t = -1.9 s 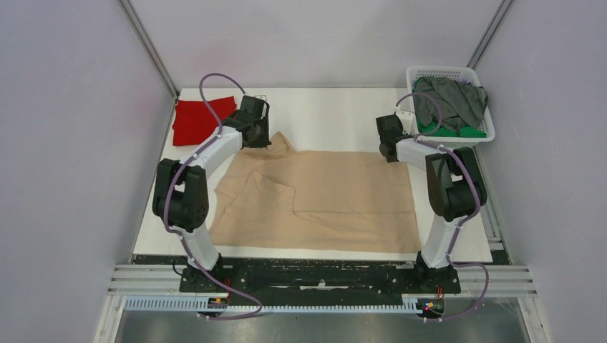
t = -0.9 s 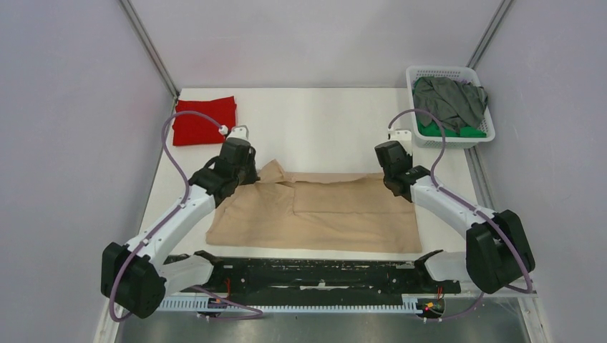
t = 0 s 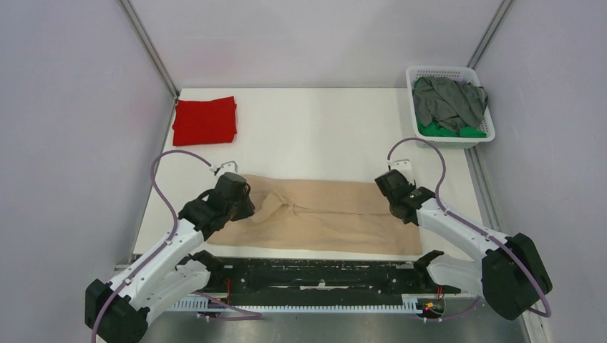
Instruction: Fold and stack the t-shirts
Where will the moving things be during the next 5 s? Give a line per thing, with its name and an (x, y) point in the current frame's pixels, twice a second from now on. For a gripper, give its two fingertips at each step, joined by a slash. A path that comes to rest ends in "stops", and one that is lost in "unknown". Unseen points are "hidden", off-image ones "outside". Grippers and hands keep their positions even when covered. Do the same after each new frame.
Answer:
tan t-shirt: (316, 216) (316, 216) (316, 214) (330, 190) (333, 168) stops
robot's left gripper: (245, 208)/(253, 206) (257, 200)/(281, 194) (264, 206)/(284, 195) (293, 149)/(310, 137) (330, 111)/(342, 100) (333, 117)/(346, 107) (306, 199)/(329, 202) (299, 240)/(315, 242) (309, 240)/(309, 240) (305, 242)/(305, 242) (304, 243)/(304, 243)
robot's right gripper: (402, 206)/(411, 205) (392, 193)/(422, 195) (360, 197)/(386, 194) (352, 204)/(377, 199) (332, 227)/(349, 212) (345, 205)/(367, 197) (367, 213)/(391, 212) (368, 219)/(389, 218) (370, 224)/(384, 222) (368, 234)/(368, 234) (362, 241)/(363, 241)

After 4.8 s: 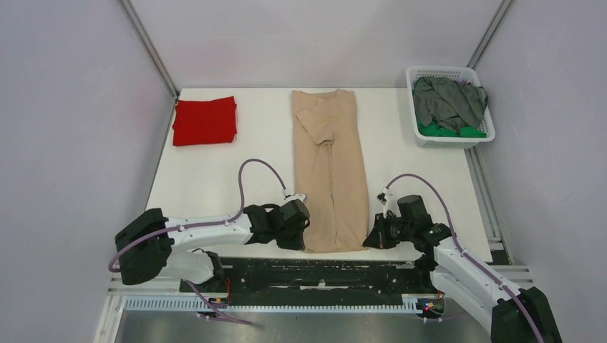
tan t-shirt: (330, 172) (329, 157) (328, 147) (328, 143) (328, 141) (328, 140) (328, 140) (328, 140) (328, 140) (327, 150) (319, 173)
robot's left gripper: (303, 247)/(303, 247) (307, 212)/(307, 212) (305, 169)/(305, 169) (302, 152)/(302, 152) (290, 144)/(310, 141) (282, 153)/(306, 150) (287, 183)/(304, 178) (296, 187)/(301, 185) (300, 186)/(300, 186) (297, 191)/(297, 191) (285, 199)/(285, 199)
robot's right gripper: (363, 244)/(363, 244) (355, 210)/(355, 210) (351, 166)/(351, 166) (349, 150)/(350, 150) (340, 140)/(359, 142) (350, 152)/(372, 154) (356, 181)/(377, 183) (357, 181)/(373, 183) (358, 183)/(366, 184) (361, 195)/(361, 195) (349, 217)/(349, 217)

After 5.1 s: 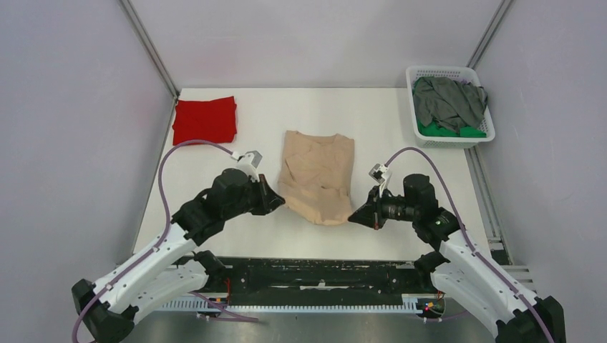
tan t-shirt: (318, 176) (316, 171) (314, 166) (315, 160) (316, 155) (316, 154) (316, 154) (320, 174) (331, 196) (336, 206) (333, 203)
robot's left gripper: (283, 200)/(283, 200) (278, 187)/(278, 187) (279, 150)/(279, 150) (283, 132)/(283, 132) (288, 128)/(289, 128) (284, 122)/(304, 116) (290, 129)/(310, 122) (292, 151)/(311, 143) (286, 185)/(311, 182) (284, 193)/(308, 190) (299, 200)/(309, 199)
robot's right gripper: (349, 218)/(349, 218) (351, 194)/(351, 194) (353, 158)/(353, 158) (351, 140)/(351, 140) (351, 134)/(352, 134) (343, 128)/(359, 127) (324, 132)/(336, 133) (326, 152)/(338, 153) (340, 183)/(356, 180) (361, 166)/(382, 165) (376, 173)/(401, 172)

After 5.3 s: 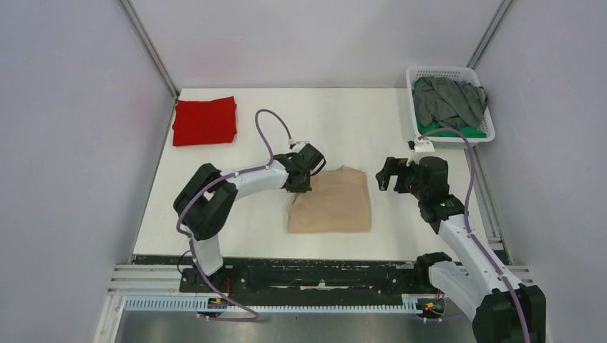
tan t-shirt: (331, 201) (288, 162) (246, 122) (227, 109) (217, 101) (213, 106) (207, 111) (203, 114) stops
robot's left gripper: (300, 188)/(300, 188) (260, 126)/(260, 126) (231, 97)/(231, 97) (216, 84)/(216, 84) (205, 71)/(205, 71) (203, 77)/(203, 77) (184, 97)/(184, 97) (163, 85)/(186, 92) (204, 89)/(229, 87) (229, 114)/(249, 109) (231, 132)/(251, 127)
robot's right gripper: (377, 174)/(402, 173) (380, 175)/(407, 174) (385, 176)/(412, 177) (386, 178)/(414, 178) (386, 179)/(414, 180) (387, 181)/(414, 181) (393, 183)/(421, 184) (397, 183)/(425, 185) (395, 178)/(423, 180) (387, 178)/(415, 178) (385, 180)/(412, 180)

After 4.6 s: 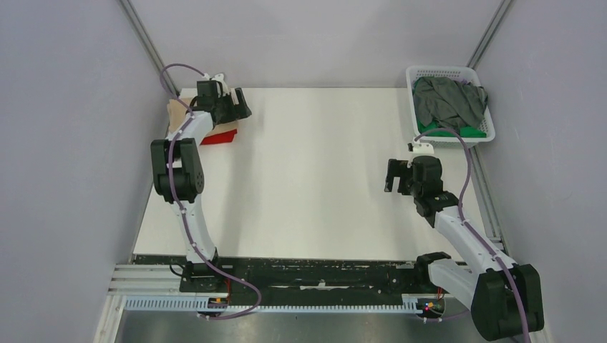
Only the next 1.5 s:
robot's left gripper: (229, 118)/(250, 113) (231, 132)/(251, 127) (229, 122)/(251, 117) (241, 181)/(265, 176)
robot's right gripper: (387, 179)/(414, 179) (385, 180)/(412, 180) (389, 175)/(416, 176) (394, 186)/(421, 191)

